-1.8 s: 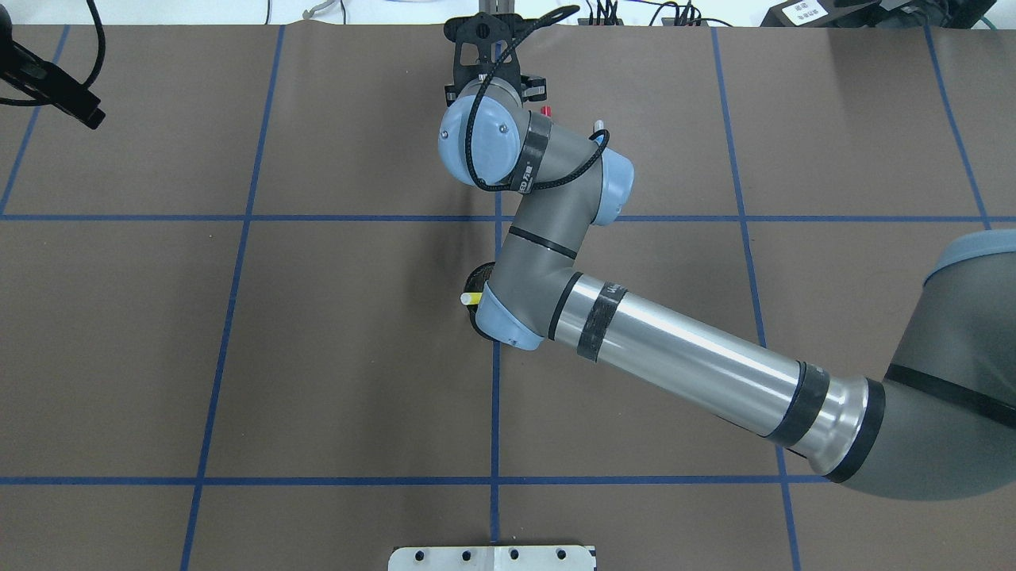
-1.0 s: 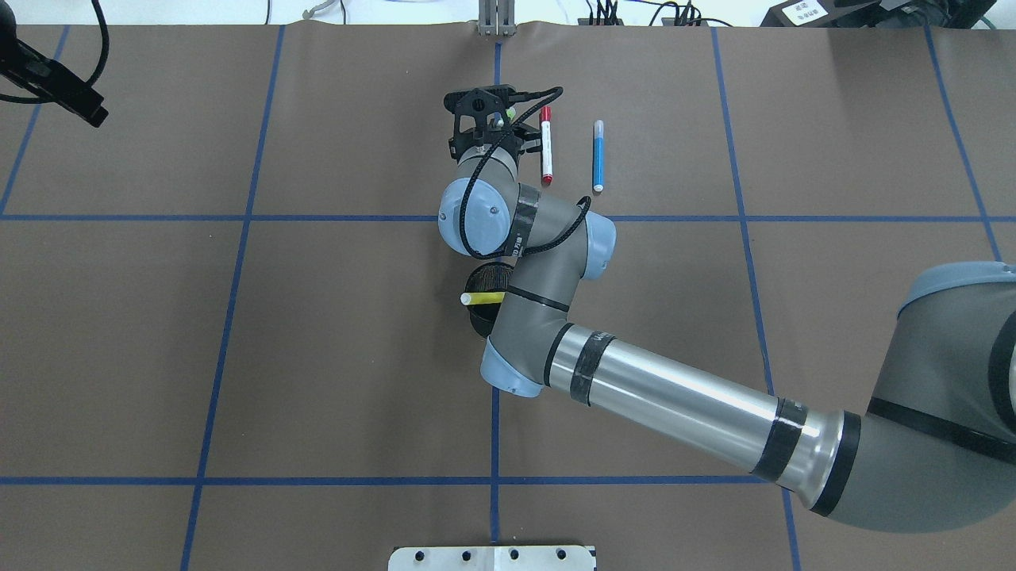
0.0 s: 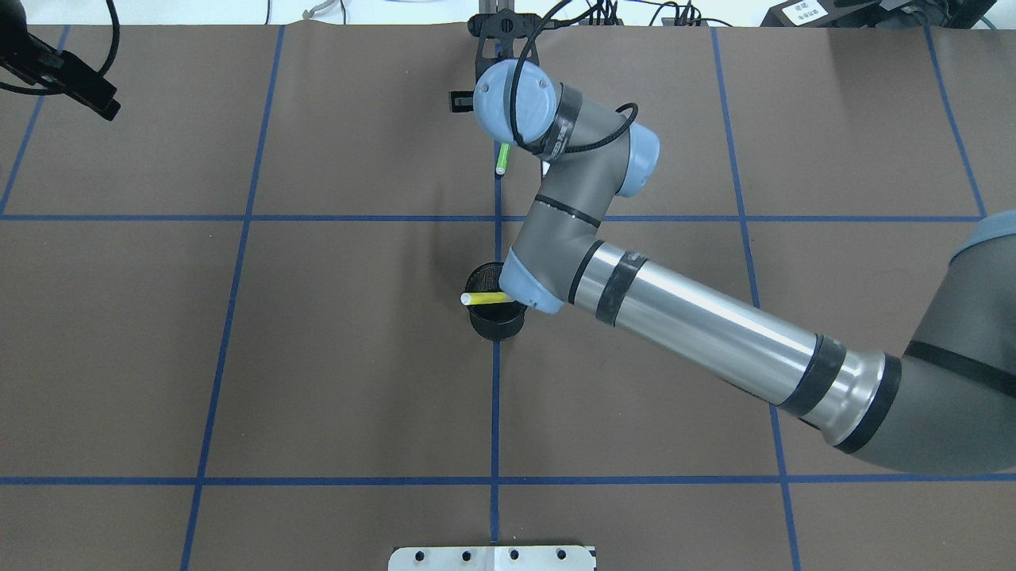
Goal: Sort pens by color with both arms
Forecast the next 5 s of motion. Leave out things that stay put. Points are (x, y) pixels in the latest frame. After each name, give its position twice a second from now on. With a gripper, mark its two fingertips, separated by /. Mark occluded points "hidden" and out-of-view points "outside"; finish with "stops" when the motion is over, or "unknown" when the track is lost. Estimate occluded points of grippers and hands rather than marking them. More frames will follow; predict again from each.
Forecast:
robot's left gripper: (42, 80)/(113, 113) (115, 112)/(186, 138) (224, 153)/(293, 175) (317, 187)/(383, 208) (392, 222)/(456, 245) (426, 279)/(473, 300) (452, 291)/(497, 310) (457, 291)/(495, 309) (456, 292)/(491, 308) (457, 296)/(482, 307) (458, 297)/(479, 306)
robot's right gripper: (475, 99)/(532, 98) (516, 82)/(578, 76) (633, 71)/(694, 51) (728, 76)/(784, 50) (765, 86)/(817, 57) stops

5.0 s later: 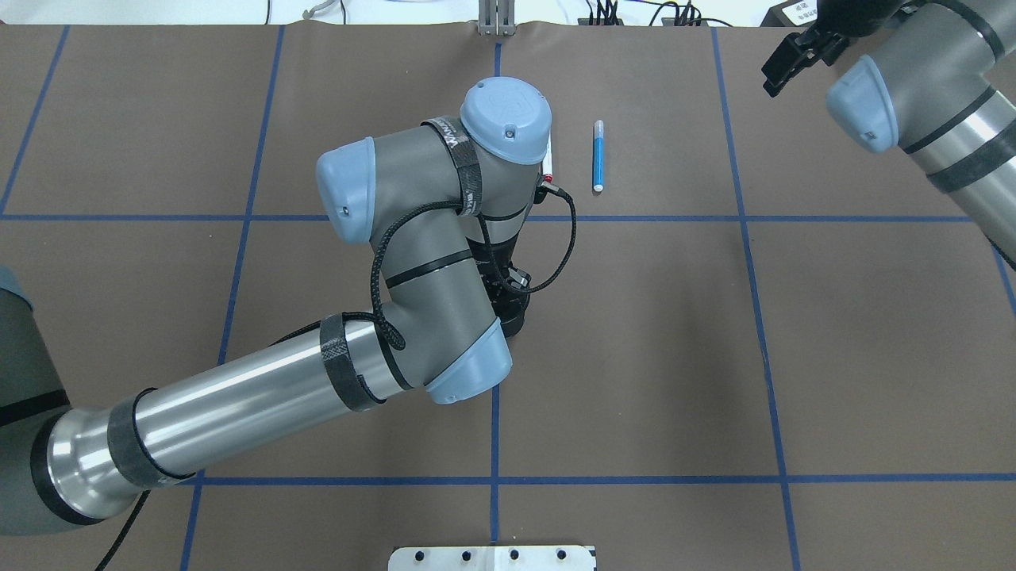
yellow marker: hidden hidden (472, 278) (432, 234) (438, 150) (454, 96) (452, 91) (466, 117) (471, 135) stops
black mesh pen cup: (497, 300) (484, 283) stops
robot's left gripper: (458, 297)/(479, 306) (466, 298)/(478, 303) (466, 288)/(479, 293) (433, 250)/(448, 253) (434, 172)/(449, 174) (443, 111)/(456, 112) (440, 109)/(451, 110) (456, 134)/(467, 135) (441, 144)/(479, 149) (408, 134)/(463, 141) (299, 125)/(364, 141)
robot's right gripper: (770, 91)/(821, 62) (770, 91)/(822, 62) (769, 91)/(821, 61) (768, 90)/(821, 61) (767, 88)/(819, 59) (767, 88)/(819, 59) (767, 89)/(819, 59) (767, 89)/(819, 60) (768, 90)/(820, 61) (787, 77)/(841, 49) (889, 64)/(945, 39)

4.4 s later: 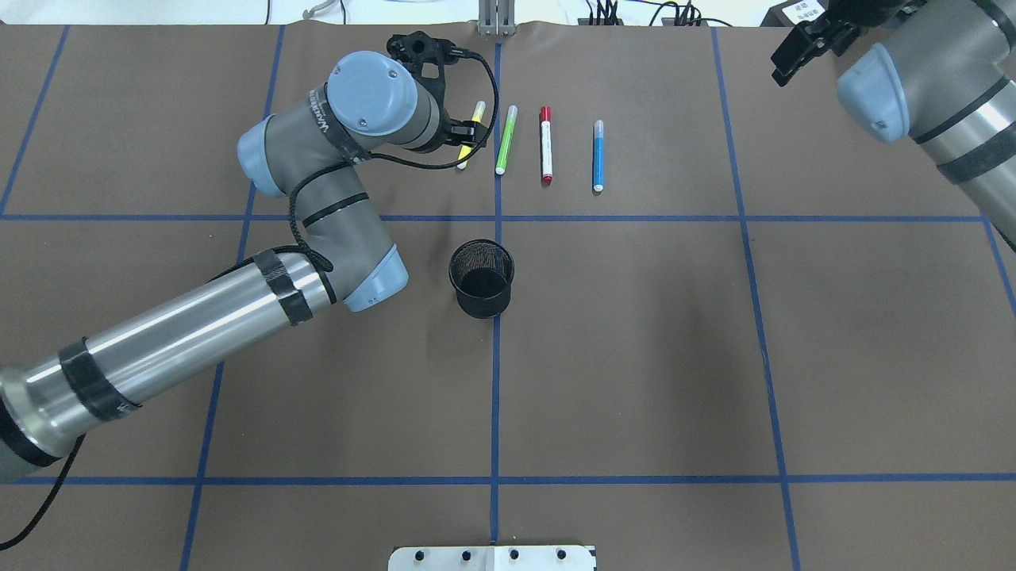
robot's left gripper: (416, 134)/(470, 141) (318, 129)/(382, 143) (107, 91)/(179, 121) outside outside outside outside outside outside stops
robot's right gripper: (781, 80)/(834, 52) (870, 64)/(927, 38) outside outside outside outside outside outside stops

